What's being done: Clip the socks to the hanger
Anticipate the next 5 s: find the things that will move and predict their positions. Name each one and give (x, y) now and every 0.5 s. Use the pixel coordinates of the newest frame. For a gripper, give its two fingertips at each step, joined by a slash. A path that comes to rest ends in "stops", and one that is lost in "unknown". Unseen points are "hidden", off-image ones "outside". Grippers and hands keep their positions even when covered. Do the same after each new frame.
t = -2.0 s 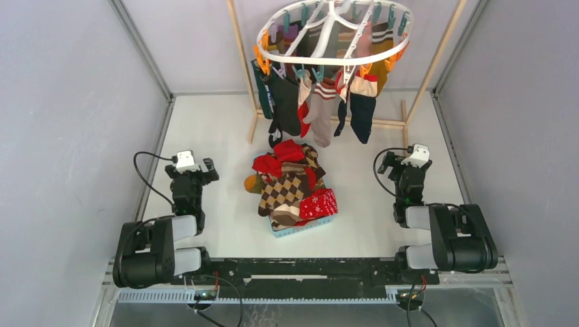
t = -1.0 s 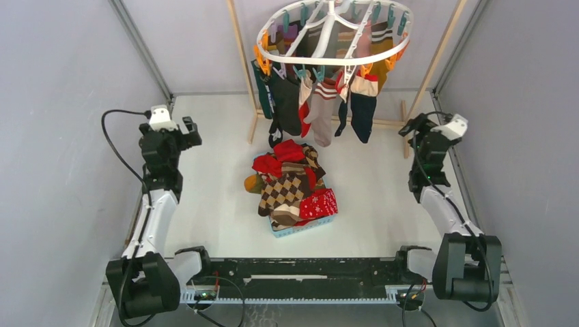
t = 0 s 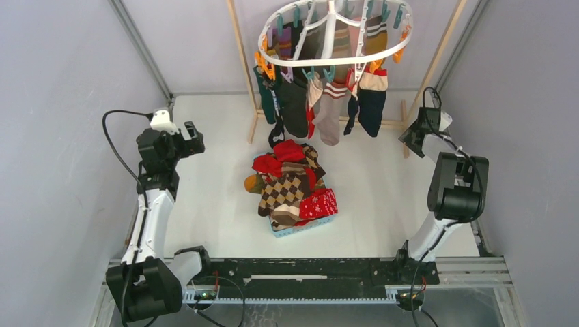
white round clip hanger: (336, 33) (336, 33) (327, 33) (313, 33) (300, 34) (299, 37) (297, 40) (297, 41) (298, 41) stops
wooden hanging rack: (337, 61) (337, 61) (328, 61) (314, 60) (307, 61) (308, 63) stops
navy sock with red and cream cuff: (352, 103) (356, 101) (350, 98) (339, 94) (327, 95) (325, 101) (323, 107) (323, 110) (327, 109) (329, 108) (332, 107)
robot's left gripper: (175, 139)/(201, 135) (174, 141)/(199, 135) (173, 138)/(198, 133) (178, 141)/(203, 137) (182, 142)/(206, 140) (188, 145)/(212, 145) (187, 140)/(212, 142) (191, 138)/(215, 142) (199, 143)/(222, 149) stops
robot's right gripper: (405, 142)/(416, 151) (404, 149)/(409, 152) (402, 153)/(409, 156) (390, 156)/(390, 156) (373, 167)/(373, 167) (373, 173)/(378, 174) (362, 155)/(386, 161) (350, 121)/(370, 121) (366, 79)/(383, 77) (351, 61)/(364, 56) (360, 61)/(360, 61)

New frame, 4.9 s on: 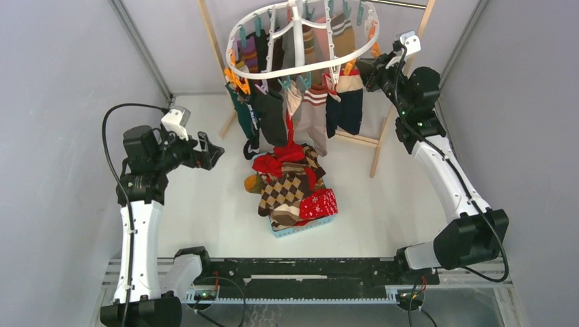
navy sock with red and cream cuff: (333, 107) (330, 106) (329, 106) (326, 106) (315, 111) (303, 117) (291, 122) (272, 124) (265, 122) (259, 118) (255, 119)
robot's left gripper: (200, 142)/(223, 149) (214, 145)/(236, 155) (241, 128)/(265, 142) (228, 108)/(256, 114) (214, 107)/(242, 112) (219, 115)/(246, 123) (234, 132)/(257, 141) (249, 138)/(268, 150) (260, 141)/(261, 142) (244, 136)/(244, 136) (242, 140)/(242, 140)
robot's right gripper: (358, 60)/(360, 60) (361, 66)/(361, 66) (358, 69)/(376, 64) (352, 72)/(363, 68) (339, 115)/(352, 105) (318, 126)/(327, 117) (289, 123)/(290, 121) (266, 124)/(267, 122) (259, 128)/(262, 124) (297, 130)/(310, 116) (309, 106)/(322, 93)

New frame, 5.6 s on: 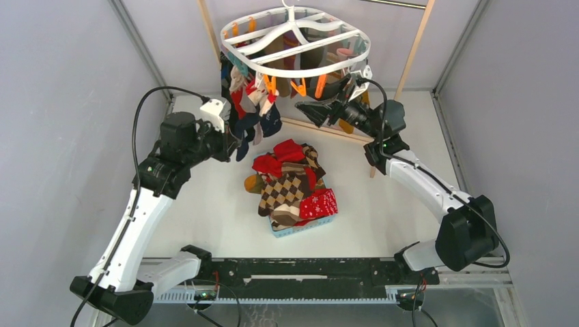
navy sock with red and cream cuff: (250, 121) (251, 121) (249, 120) (249, 120) (249, 120) (249, 121) (284, 116) (255, 120) (262, 116) (261, 115) (256, 114)
robot's left gripper: (240, 141)/(240, 141) (239, 141)/(239, 141) (239, 139)/(239, 139) (239, 139)/(239, 139) (239, 139)/(239, 139) (238, 140)/(238, 140) (224, 138)/(246, 148) (223, 121)/(245, 132) (251, 92)/(267, 94) (262, 84)/(273, 85) (264, 83)/(274, 83)
robot's right gripper: (297, 103)/(305, 90) (299, 127)/(306, 115) (303, 96)/(310, 84) (309, 93)/(316, 81) (299, 96)/(304, 86) (296, 94)/(298, 90) (293, 92)/(294, 90) (274, 93)/(276, 91) (264, 94)/(266, 92) stops

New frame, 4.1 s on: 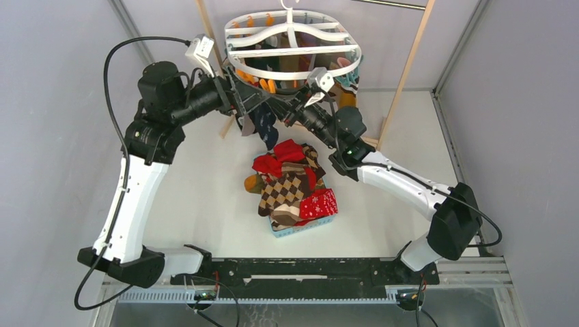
brown argyle sock: (283, 191) (283, 191) (283, 191) (283, 191) (283, 191) (283, 191) (283, 191) (284, 189) (284, 186) (283, 168) (280, 158)
navy sock with red and cream cuff: (266, 117) (260, 115) (255, 114) (250, 113) stops
robot's left gripper: (254, 91)/(269, 93) (262, 84)/(274, 85) (266, 83)/(274, 83) (268, 82)/(268, 82) (266, 83)/(266, 83) stops
robot's right gripper: (263, 94)/(265, 91) (261, 92)/(264, 90) (260, 93)/(263, 90) (258, 111)/(276, 94) (295, 140)/(316, 126) (290, 181)/(303, 174) (296, 192)/(307, 189) (299, 195)/(310, 193) (303, 180)/(303, 180) (284, 149)/(284, 149) (283, 148)/(283, 148)

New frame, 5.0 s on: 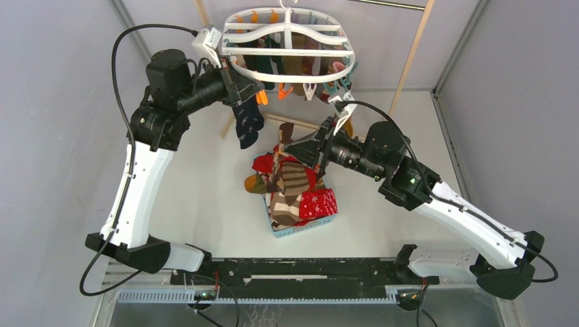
brown argyle sock: (280, 157) (284, 179) (289, 201) (289, 204) (290, 204) (290, 204) (290, 202) (290, 200) (291, 197) stops
robot's right gripper: (284, 148)/(284, 148) (286, 176)/(286, 176) (302, 181)/(309, 178) (307, 172)/(319, 174) (310, 183)/(320, 190) (306, 181)/(314, 190) (304, 189)/(313, 198) (302, 180)/(308, 188) (308, 172)/(311, 176) (310, 162)/(313, 167) (313, 159)/(317, 166)

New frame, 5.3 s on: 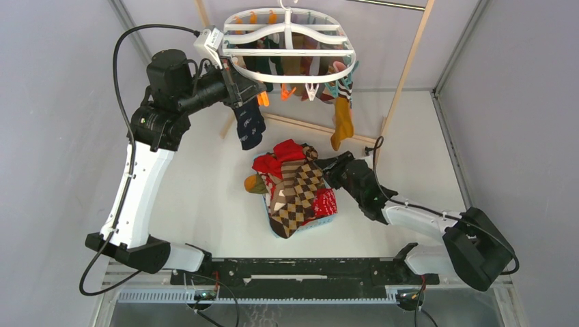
brown argyle sock: (296, 198) (295, 196) (293, 194) (288, 172) (283, 157) (282, 152) (282, 148) (280, 147) (274, 147) (281, 141) (278, 143)
navy sock with red and cream cuff: (248, 113) (248, 115) (249, 117) (250, 121) (251, 124) (253, 125) (253, 125) (254, 123) (257, 116) stops
robot's left gripper: (264, 86)/(264, 86) (264, 86)/(264, 86) (266, 89)/(266, 89) (269, 96)/(269, 96) (272, 97)/(272, 97) (273, 98)/(273, 98) (273, 98)/(273, 98) (272, 97)/(275, 98) (269, 99)/(278, 105) (266, 117)/(277, 124) (273, 121)/(274, 122)
robot's right gripper: (316, 161)/(320, 167) (318, 152)/(318, 152) (288, 159)/(288, 159) (279, 131)/(279, 131) (283, 116)/(283, 116) (283, 113)/(283, 113) (282, 108)/(282, 108) (282, 106)/(282, 106) stops

